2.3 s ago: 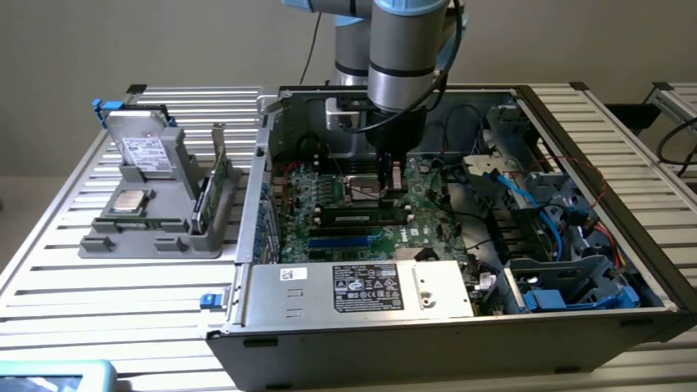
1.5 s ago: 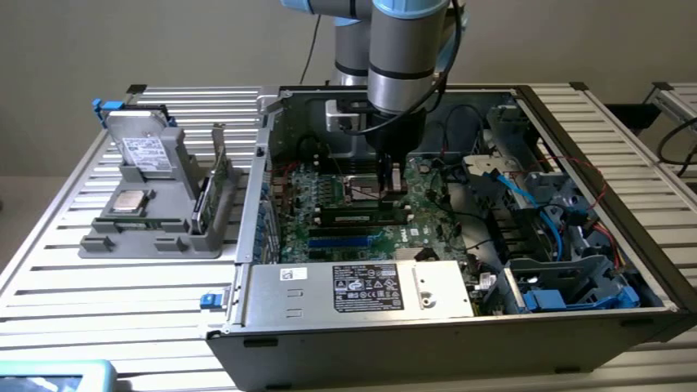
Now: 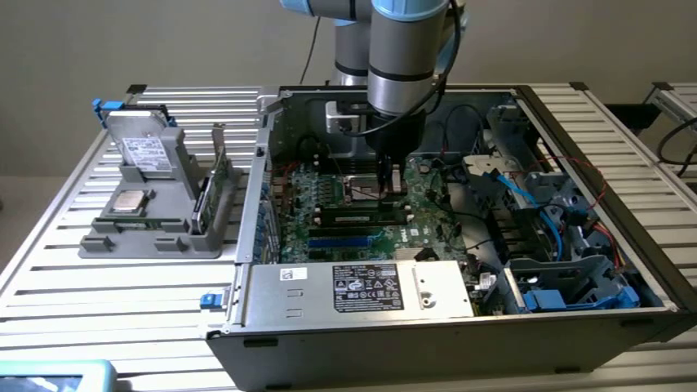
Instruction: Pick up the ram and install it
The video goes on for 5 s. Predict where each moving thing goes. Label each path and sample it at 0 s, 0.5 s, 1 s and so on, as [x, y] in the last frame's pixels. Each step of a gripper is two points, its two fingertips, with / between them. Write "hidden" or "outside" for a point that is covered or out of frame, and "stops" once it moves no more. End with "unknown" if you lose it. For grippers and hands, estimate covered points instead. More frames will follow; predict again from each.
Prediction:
gripper: [384, 210]/[384, 211] [384, 210]/[384, 211] [382, 207]/[382, 207] [371, 207]/[371, 207] [362, 207]/[362, 207] [358, 208]/[358, 208] stops

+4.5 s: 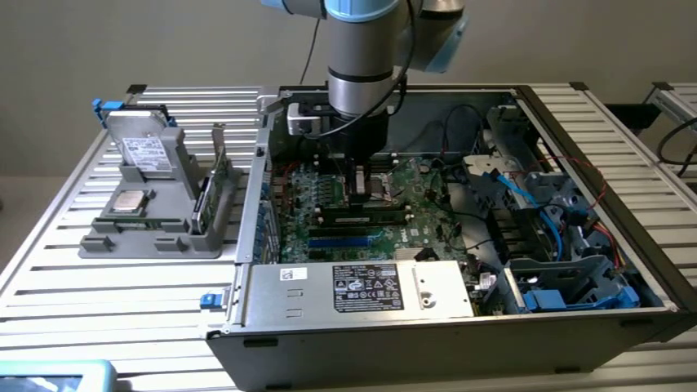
gripper: [355, 211]/[355, 212] [355, 211]/[355, 211] [357, 207]/[357, 208] [363, 206]/[363, 206] stops

